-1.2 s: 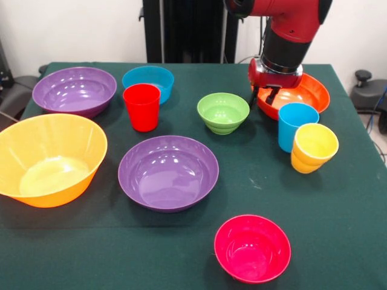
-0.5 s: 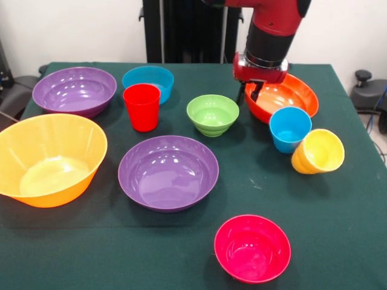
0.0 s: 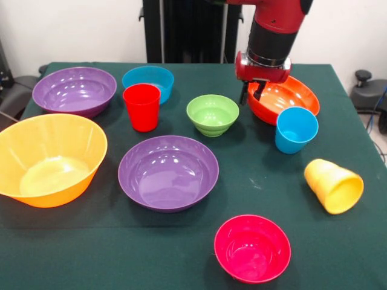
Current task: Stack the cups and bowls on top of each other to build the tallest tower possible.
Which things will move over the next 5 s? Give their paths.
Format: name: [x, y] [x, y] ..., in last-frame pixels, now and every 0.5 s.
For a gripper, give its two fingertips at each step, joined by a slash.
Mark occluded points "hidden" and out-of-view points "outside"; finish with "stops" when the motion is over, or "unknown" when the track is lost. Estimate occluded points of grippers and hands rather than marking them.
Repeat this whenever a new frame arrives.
orange bowl: [284, 100] [284, 101] [285, 100] [286, 99] [287, 97] [290, 97] [292, 94] [293, 93] [294, 92] [295, 91] [296, 90]
gripper: [252, 105]/[249, 105] [253, 105]/[249, 105] [253, 105]/[250, 105] [253, 102]/[250, 101] [254, 100]/[251, 100] [258, 101]/[255, 101] [259, 96]/[255, 96] [260, 93]/[257, 93] [260, 92]/[257, 92] [262, 88]/[259, 88] [263, 87]/[261, 87]

